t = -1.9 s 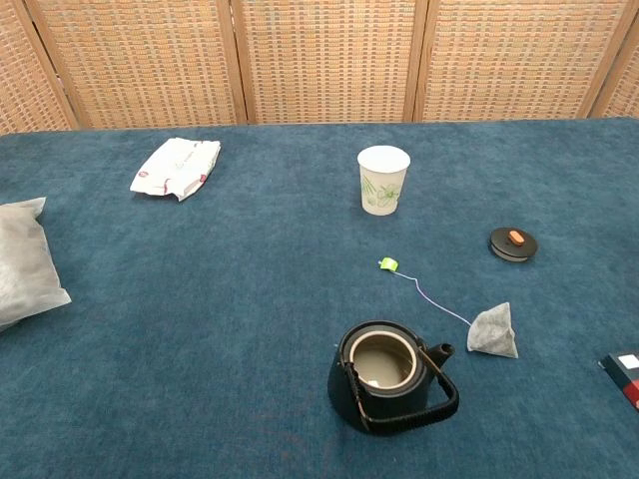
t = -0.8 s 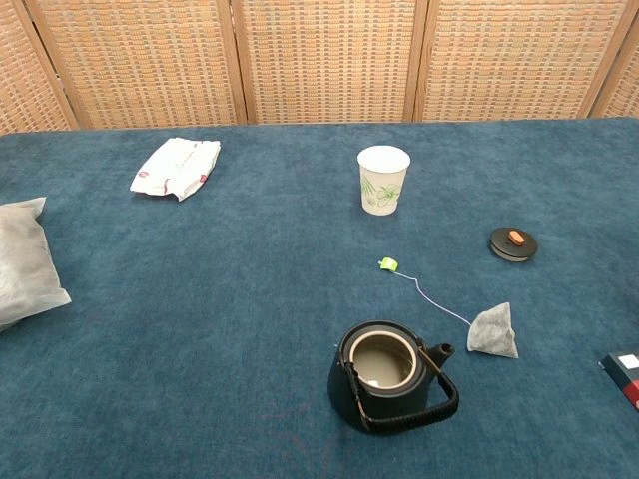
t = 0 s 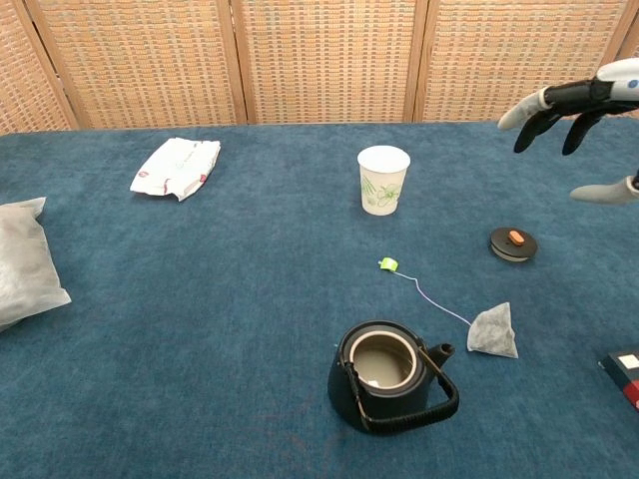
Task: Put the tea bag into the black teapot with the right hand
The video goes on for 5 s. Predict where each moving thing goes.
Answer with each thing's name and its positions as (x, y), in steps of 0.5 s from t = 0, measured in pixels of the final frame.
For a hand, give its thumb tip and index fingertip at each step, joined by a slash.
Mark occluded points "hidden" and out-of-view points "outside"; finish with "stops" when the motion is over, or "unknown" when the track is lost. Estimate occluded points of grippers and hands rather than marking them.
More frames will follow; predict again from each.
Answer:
five-fingered robot hand: (572, 195)/(499, 127) (487, 211)/(431, 172) (446, 242)/(409, 221) (421, 254)/(397, 240) (407, 251)/(387, 238) (404, 256)/(385, 244) (403, 264)/(385, 250) (401, 270)/(380, 253) (394, 269)/(376, 254) (397, 272)/(381, 259) (397, 272)/(386, 263)

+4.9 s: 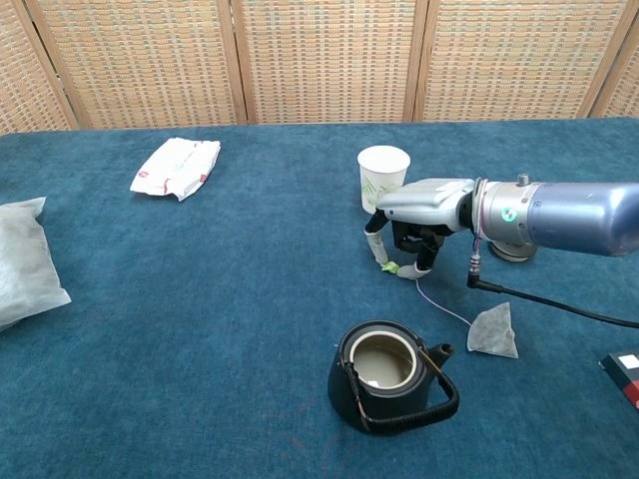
tea bag with green tag: (492, 332) (492, 332) (492, 332) (492, 332) (463, 323) (369, 262) (455, 317) (441, 325) (393, 307) (389, 322) (400, 336)
five-fingered robot hand: (397, 272)/(384, 263) (397, 269)/(391, 262) (398, 265)/(396, 260) (402, 249)/(401, 242) (411, 208)/(412, 200) (424, 171)/(427, 163) (432, 171)/(435, 161) (450, 171)/(453, 159) (456, 180)/(461, 168) (452, 212)/(457, 201) (440, 234)/(445, 223)

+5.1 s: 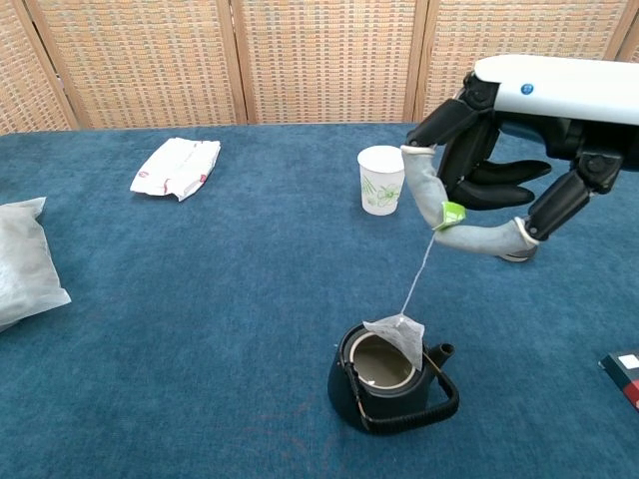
tea bag with green tag: (400, 336) (394, 336) (388, 360) stops
five-fingered robot hand: (437, 236)/(442, 225) (421, 251)/(426, 242) (419, 258)/(422, 247) (422, 265)/(426, 255) (443, 273)/(446, 264) (480, 278)/(460, 267) (505, 275)/(447, 249) (495, 252)/(438, 276) (487, 274)/(431, 320) (466, 304)/(404, 350) (453, 326)/(395, 366)

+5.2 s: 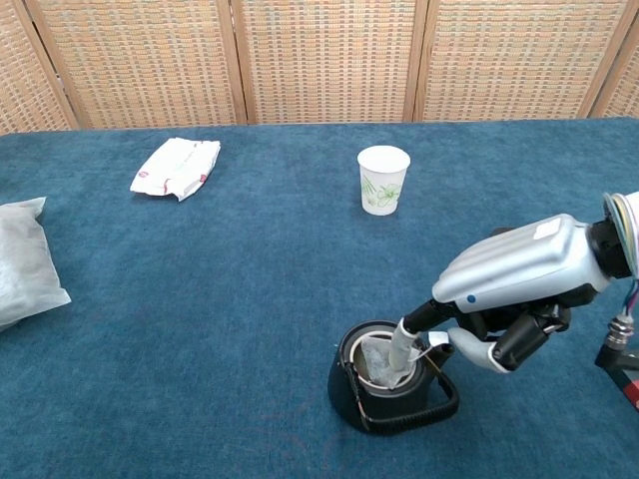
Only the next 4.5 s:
five-fingered robot hand: (450, 332)/(396, 369) (443, 335)/(393, 372) (443, 339)/(392, 375) (442, 335)/(390, 371) (442, 336)/(395, 369) (446, 335)/(397, 367) (457, 306)/(401, 342) (486, 230)/(418, 258) (555, 131)/(489, 137) (625, 105)/(577, 94)

